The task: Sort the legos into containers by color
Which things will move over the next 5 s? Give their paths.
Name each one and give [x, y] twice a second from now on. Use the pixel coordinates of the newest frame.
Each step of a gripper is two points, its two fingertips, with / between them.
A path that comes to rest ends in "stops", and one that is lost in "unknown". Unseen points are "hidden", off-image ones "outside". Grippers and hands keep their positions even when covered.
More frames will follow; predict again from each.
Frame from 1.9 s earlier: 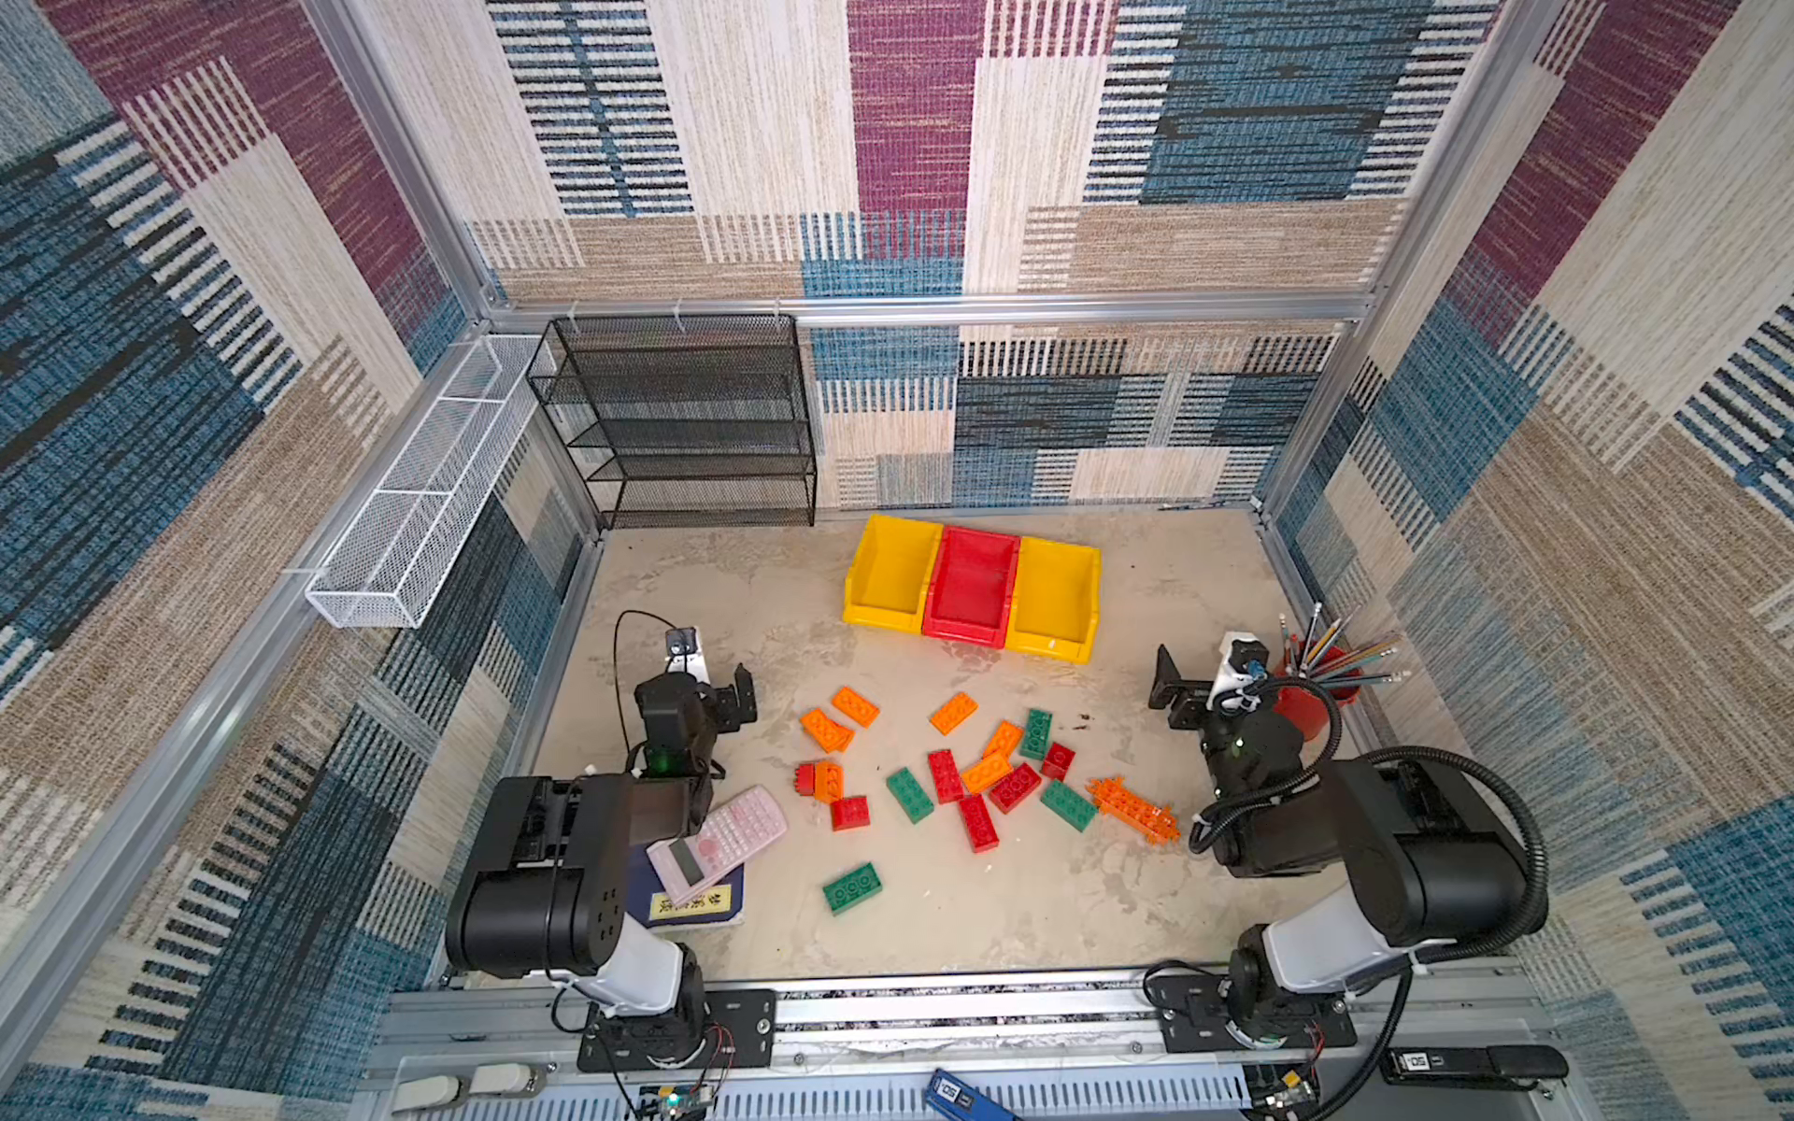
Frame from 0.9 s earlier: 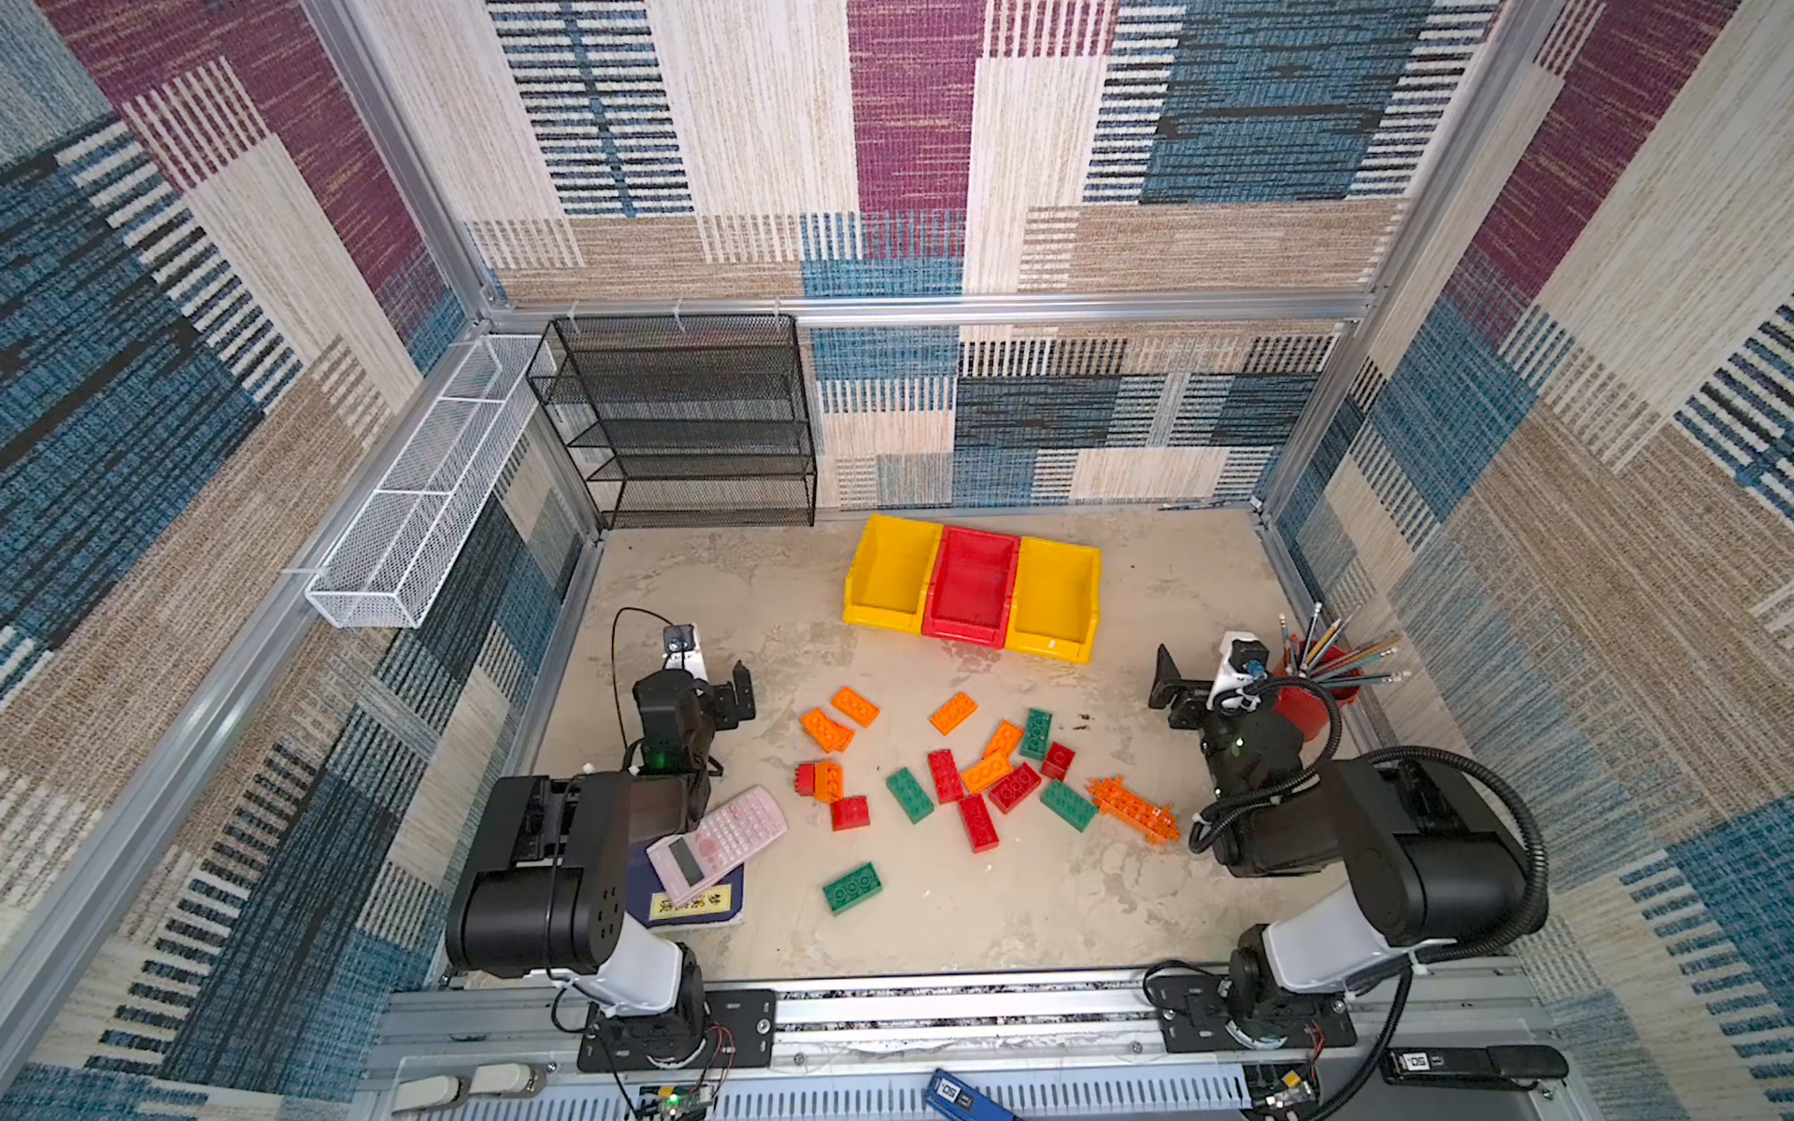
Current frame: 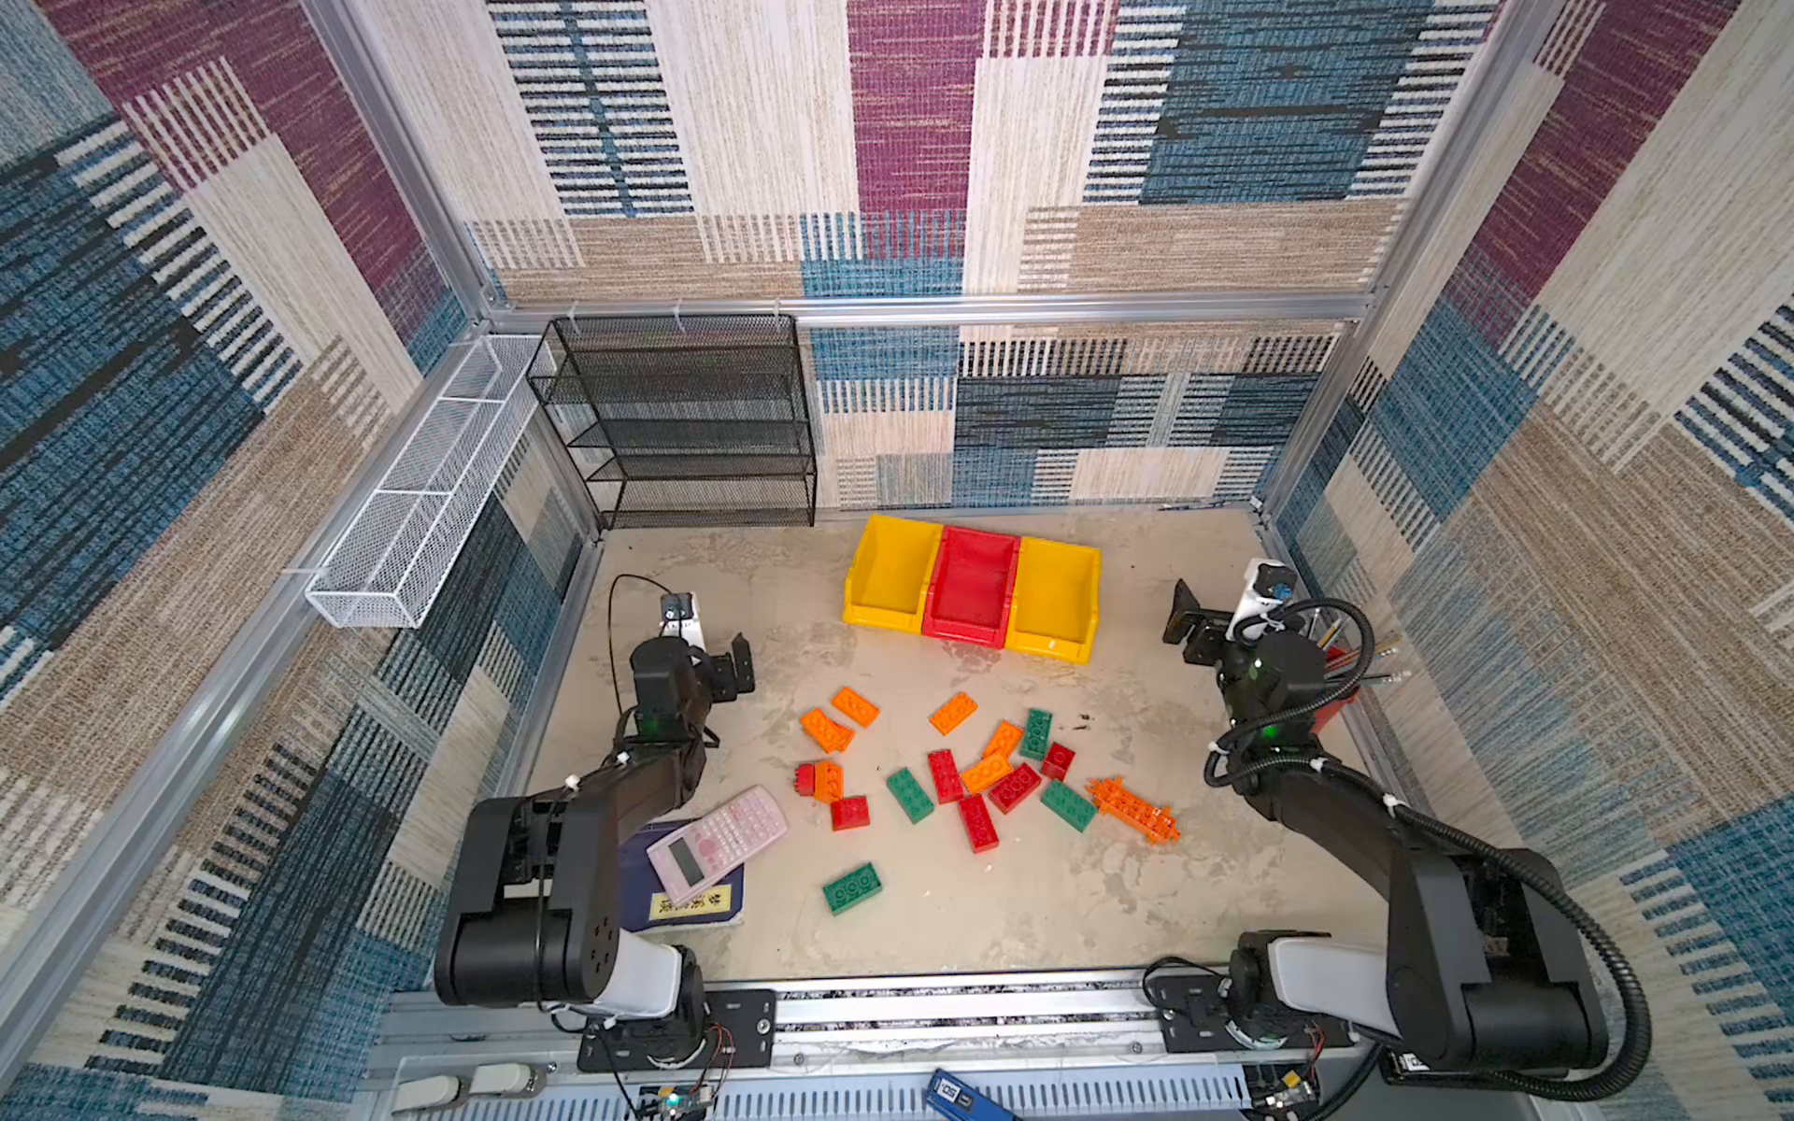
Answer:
left gripper: [740, 633]/[732, 659] [796, 591]/[785, 614] [919, 642]/[908, 695] [917, 656]/[908, 712] [911, 670]/[903, 726] [919, 682]/[911, 738] [919, 690]/[911, 746] [914, 695]/[905, 751] [917, 689]/[908, 748] stops
right gripper: [1180, 580]/[1166, 639] [1124, 575]/[1116, 619] [1054, 594]/[1054, 642] [1062, 642]/[1057, 689] [1071, 678]/[1065, 729] [1057, 696]/[1055, 745] [1048, 715]/[1053, 757] [1043, 734]/[1057, 768] [1037, 743]/[1065, 762] [1035, 732]/[1064, 751] [1032, 722]/[1063, 739]

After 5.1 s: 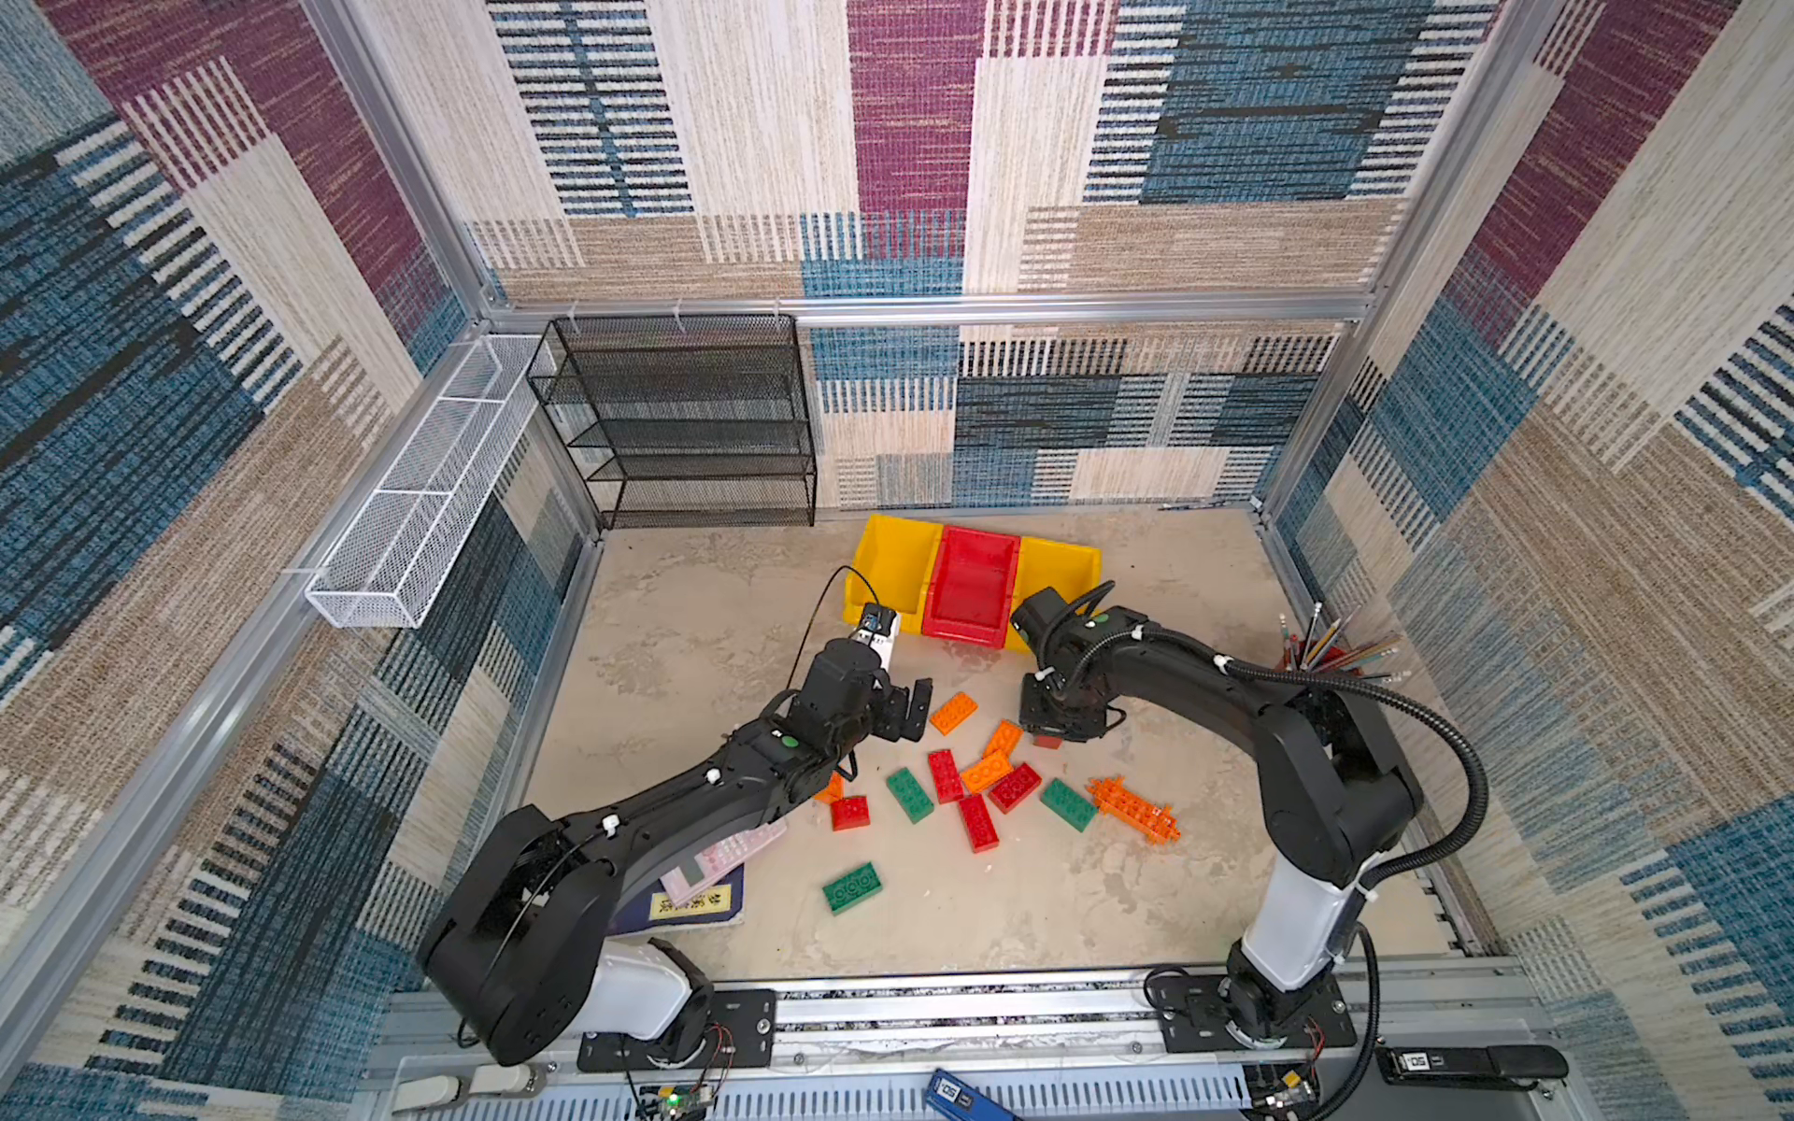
small red lego brick: [1048, 734] hidden [1043, 586] hidden [1051, 580] [1051, 580] [1051, 580] [1051, 580] [1051, 580] hidden hidden
long red lego brick: [978, 821] [978, 821] [978, 821] [978, 821] [978, 821] [978, 821] [978, 821] [978, 817] [990, 778] [1021, 692] [1051, 606]
left gripper: [928, 681]/[917, 737] [946, 663]/[931, 717] [953, 656]/[936, 709] [924, 685]/[909, 743] [867, 737]/[855, 809] [849, 774]/[833, 850] [841, 793]/[821, 869] [838, 789]/[821, 863] [856, 768]/[841, 840] [902, 727]/[885, 796] [947, 686]/[928, 751]
right gripper: [1032, 720]/[1062, 737] [1038, 630]/[1064, 649] [1029, 573]/[1065, 591] [1024, 595]/[1034, 630] [1019, 708]/[1017, 749] [989, 777]/[996, 815] [964, 817]/[988, 838] [961, 820]/[995, 821] [973, 781]/[1007, 775] [1004, 693]/[1037, 689] [1034, 606]/[1068, 603]

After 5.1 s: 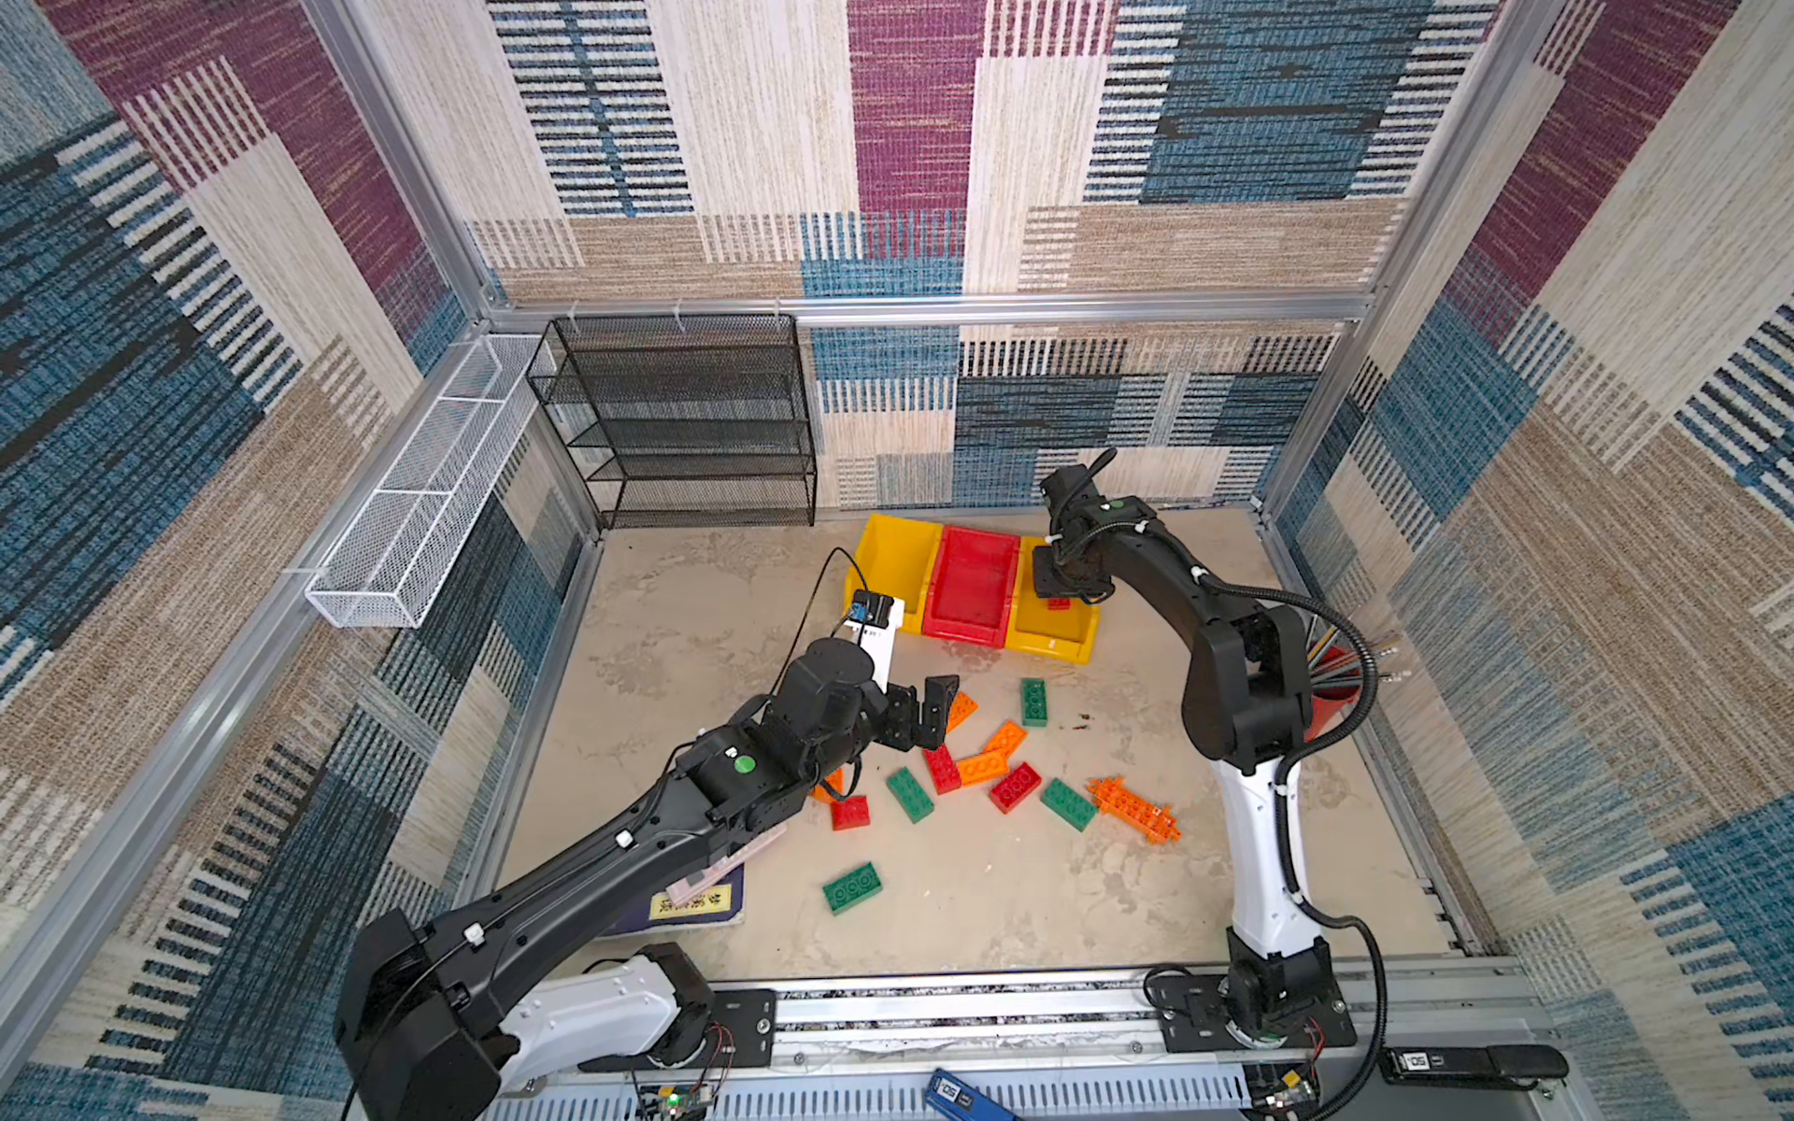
long red lego brick: [942, 768] [942, 768] [942, 768] [942, 768] [944, 768] [941, 724] [1012, 603] hidden [1037, 603] hidden hidden
left gripper: [956, 678]/[936, 743] [933, 703]/[913, 771] [864, 763]/[846, 836] [823, 792]/[809, 865] [816, 799]/[804, 872] [831, 785]/[822, 856] [891, 734]/[880, 802] [928, 701]/[914, 768] [922, 703]/[908, 773] [894, 736]/[878, 809] [889, 743]/[873, 815]
right gripper: [1040, 589]/[1074, 586] [1028, 603]/[1062, 609] [960, 687]/[979, 715] [923, 745]/[959, 759] [924, 757]/[959, 757] [923, 720]/[957, 715] [998, 600]/[1029, 594] [1040, 572]/[1071, 572] [1046, 569]/[1085, 575] [1022, 669]/[1059, 684] [1018, 687]/[1054, 700]

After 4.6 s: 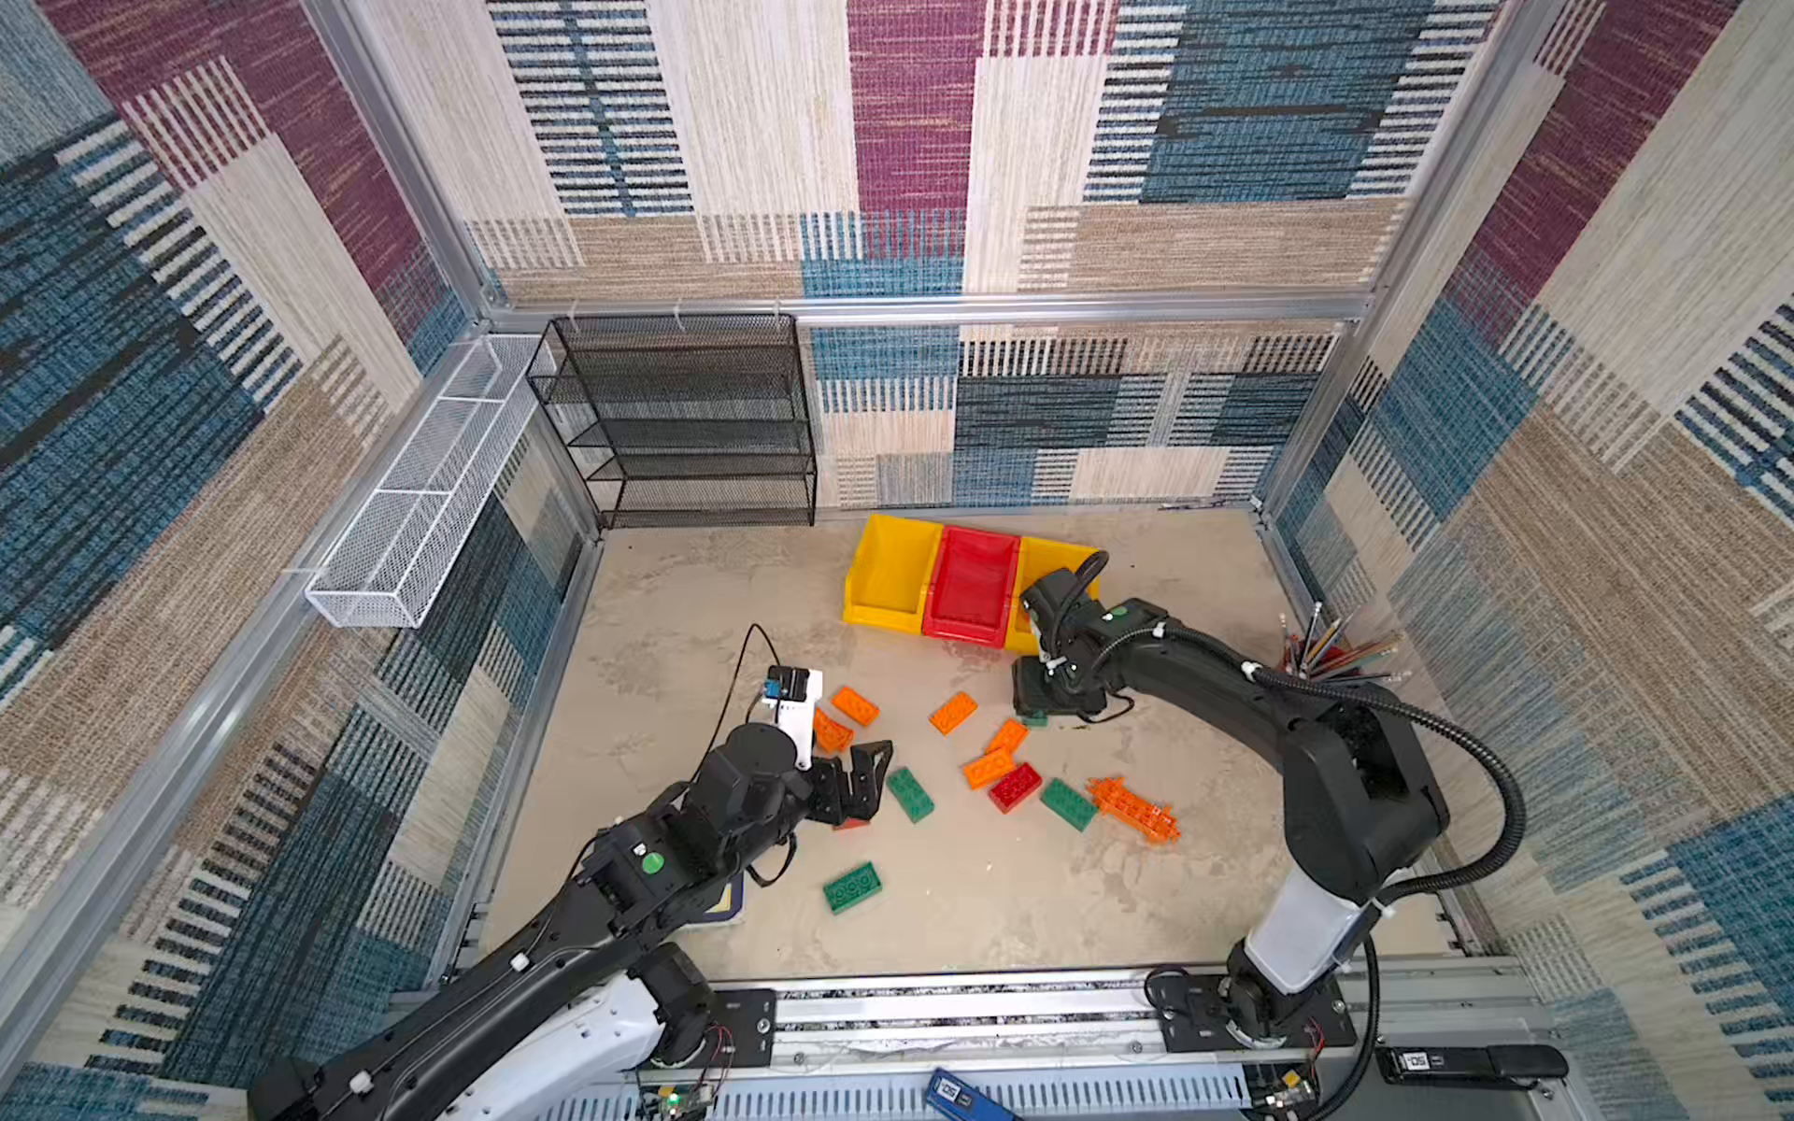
green lego brick: [1034, 703] [1035, 696] [1036, 689] [1032, 659] hidden [967, 591] stops
left gripper: [889, 743]/[872, 816] [890, 743]/[873, 815] [891, 743]/[874, 814] [894, 737]/[877, 807] [883, 698]/[872, 757] [877, 684]/[866, 743] [884, 706]/[876, 762] [927, 766]/[919, 817] [955, 793]/[922, 821] [950, 795]/[892, 823] [939, 800]/[895, 816]
right gripper: [1018, 689]/[1054, 706] [1019, 686]/[1054, 698] [1019, 683]/[1054, 690] [1015, 659]/[1048, 661] [967, 555]/[998, 558] [956, 569]/[990, 575] [976, 530]/[978, 568] [1032, 609]/[1036, 653] [1070, 664]/[1091, 704] [1083, 692]/[1109, 736] [1088, 710]/[1116, 752]

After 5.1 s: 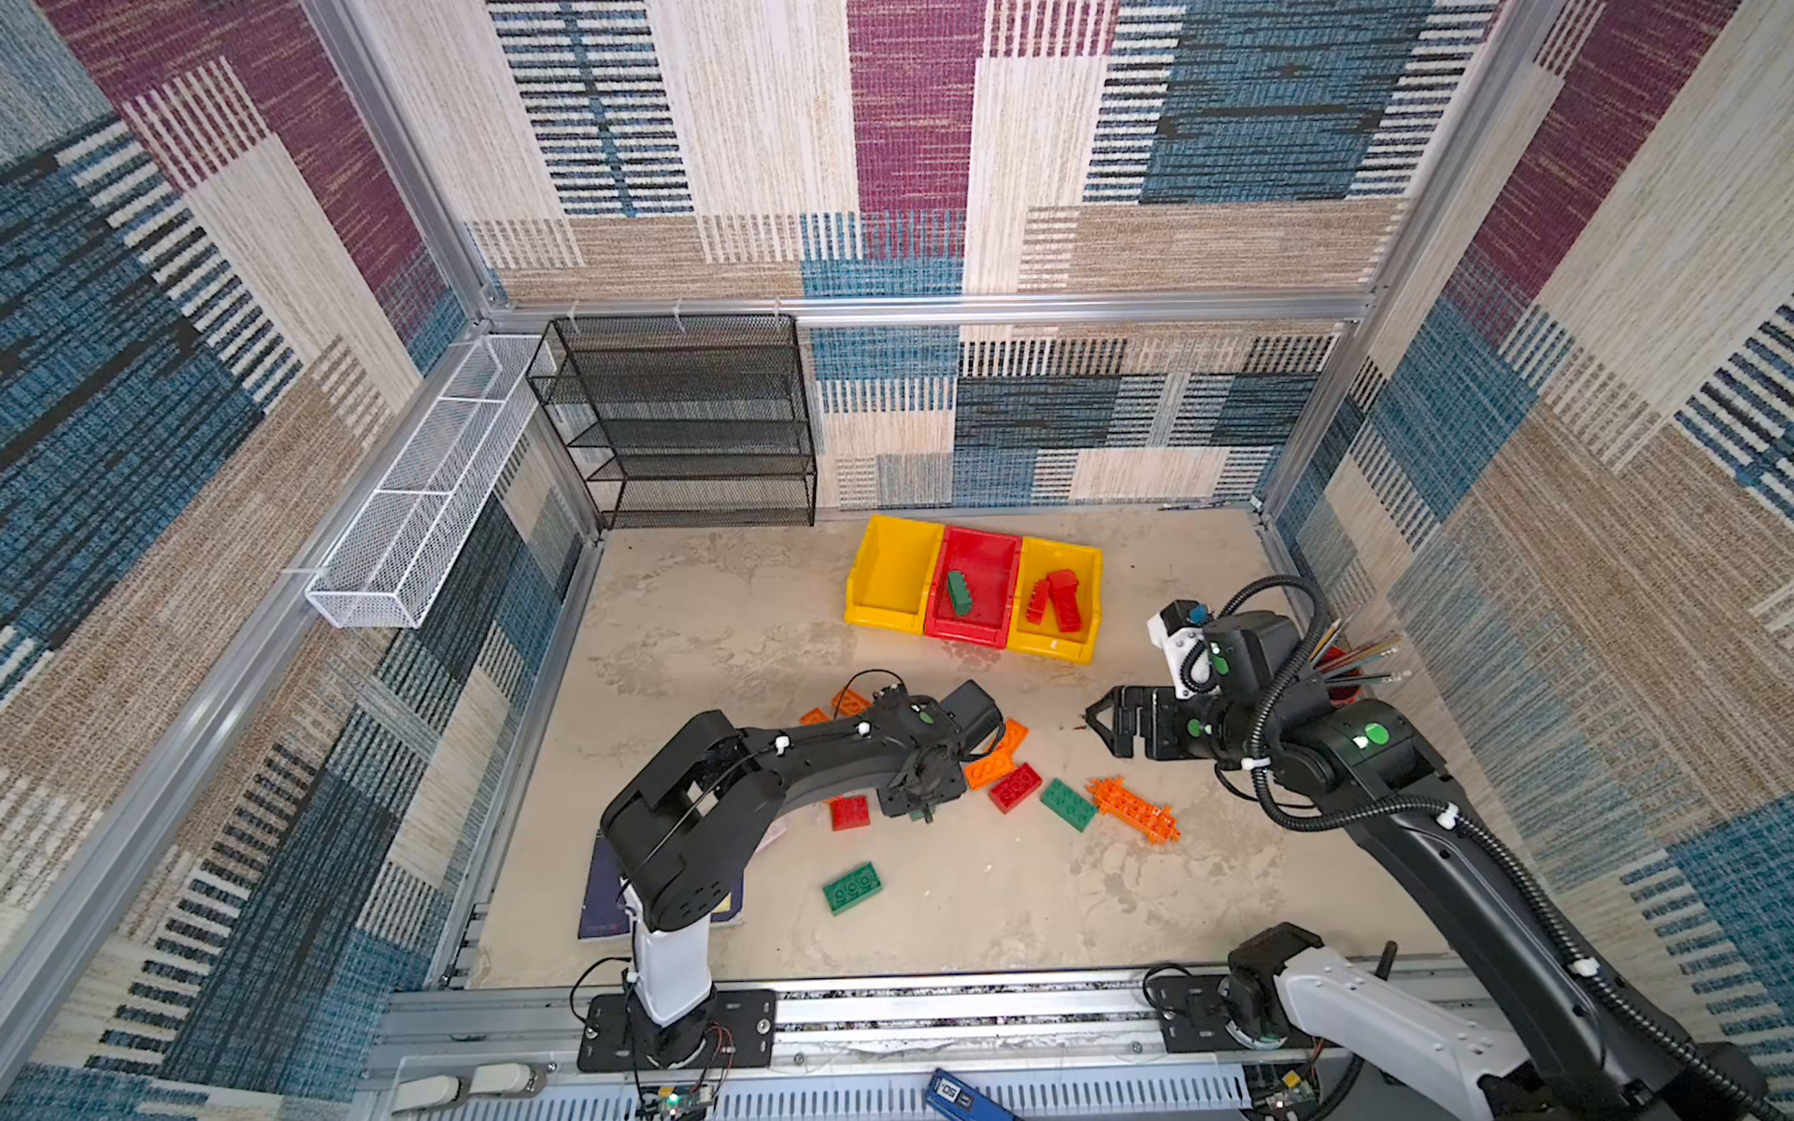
green lego brick: [917, 799] [928, 762] [942, 647] hidden [986, 587] stops
left gripper: [936, 802]/[900, 813] [947, 765]/[911, 773] [967, 619]/[934, 628] [988, 564]/[951, 581] [984, 567]/[944, 595] [933, 603]/[914, 639] [903, 768]/[874, 802] [887, 872]/[835, 902] [870, 904]/[810, 934] [883, 892]/[818, 923] [898, 886]/[832, 915]
right gripper: [1088, 712]/[1116, 754] [1099, 720]/[1127, 765] [1107, 694]/[1127, 737] [1109, 678]/[1120, 717] [1102, 663]/[1110, 702] [1088, 667]/[1102, 706] [1062, 676]/[1083, 713] [1064, 696]/[1089, 734] [1071, 705]/[1099, 747] stops

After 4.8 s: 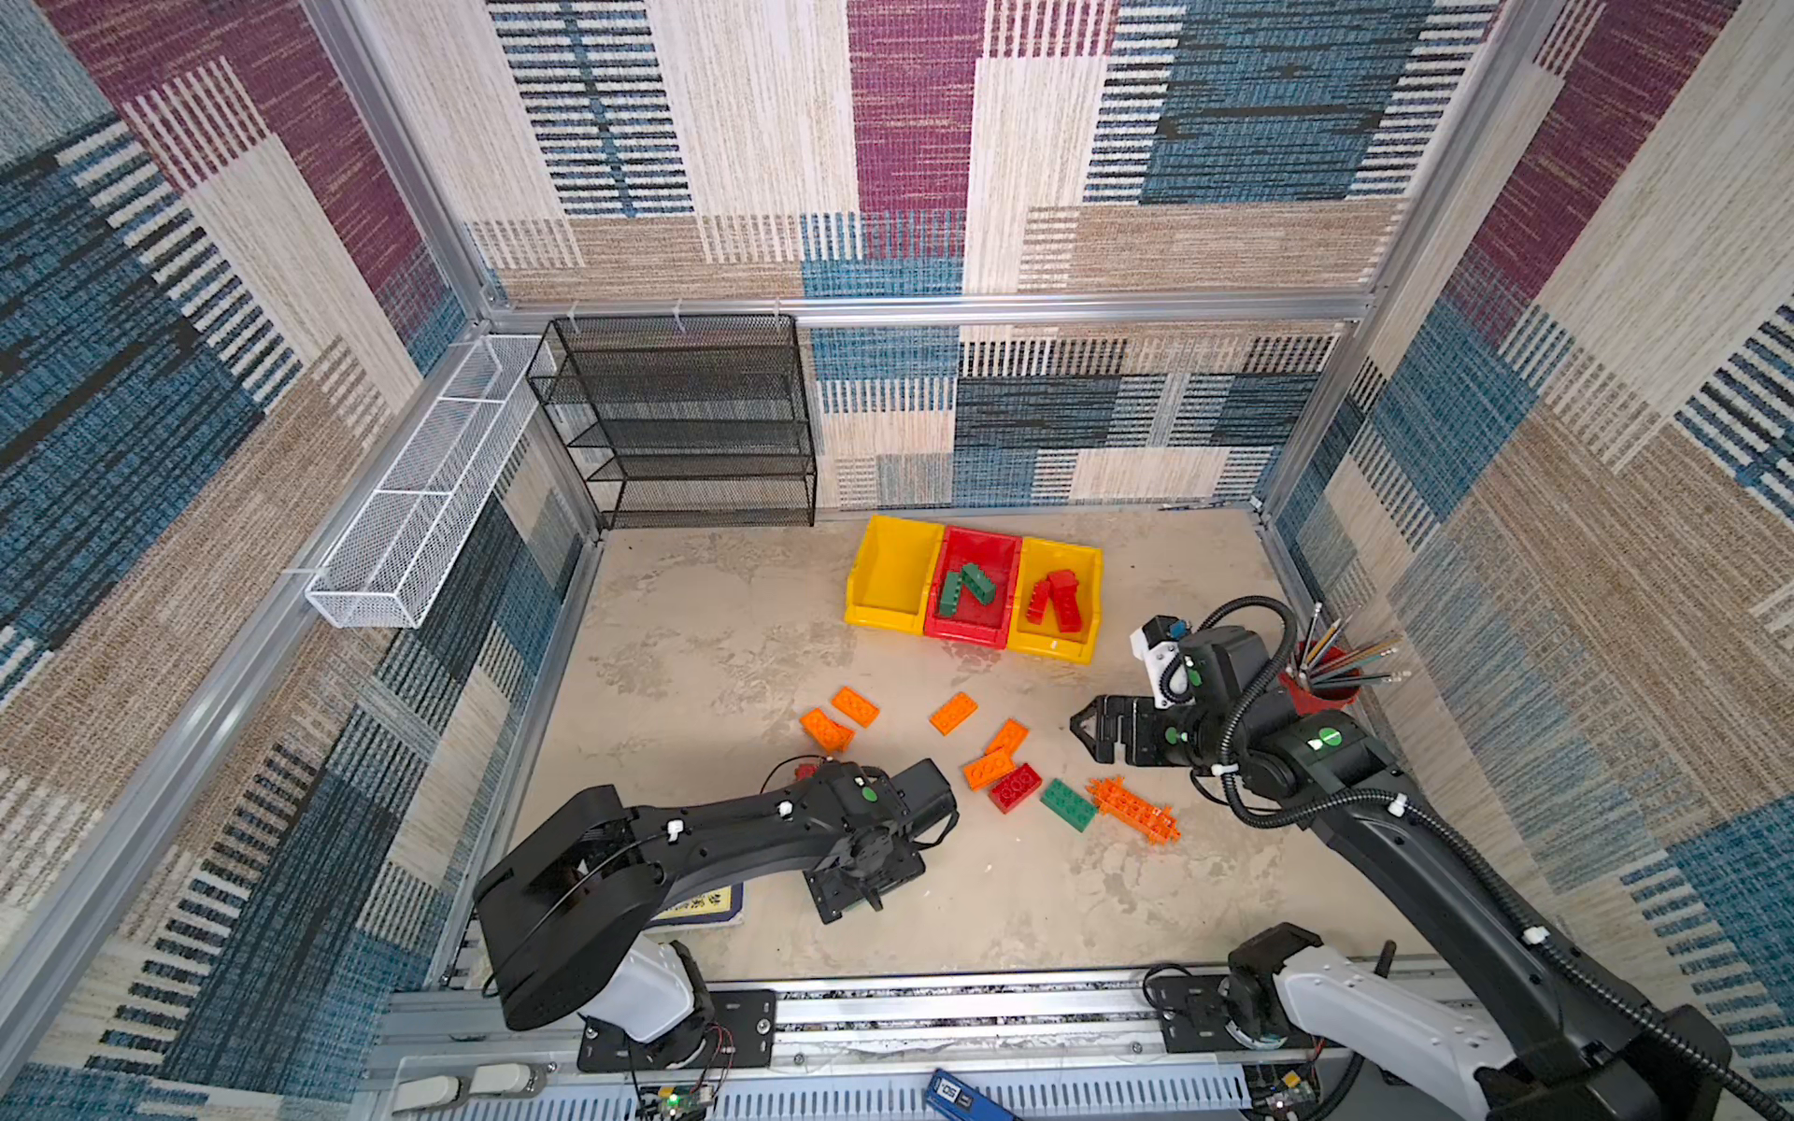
left gripper: [900, 886]/[830, 916] [896, 886]/[836, 912] [921, 811]/[866, 831] [958, 680]/[905, 694] [983, 581]/[930, 605] [997, 558]/[938, 600] [963, 575]/[929, 621] [887, 631]/[895, 681] [838, 679]/[847, 733] [817, 701]/[827, 757] [796, 723]/[807, 782]
right gripper: [1071, 720]/[1096, 759] [1075, 716]/[1100, 757] [1085, 716]/[1110, 759] [1099, 713]/[1118, 756] [1105, 694]/[1114, 732] [1095, 684]/[1099, 722] [1071, 721]/[1082, 758] [1043, 760]/[1061, 794] [1034, 774]/[1050, 802] [1041, 798]/[1067, 810] [1048, 821]/[1085, 818]

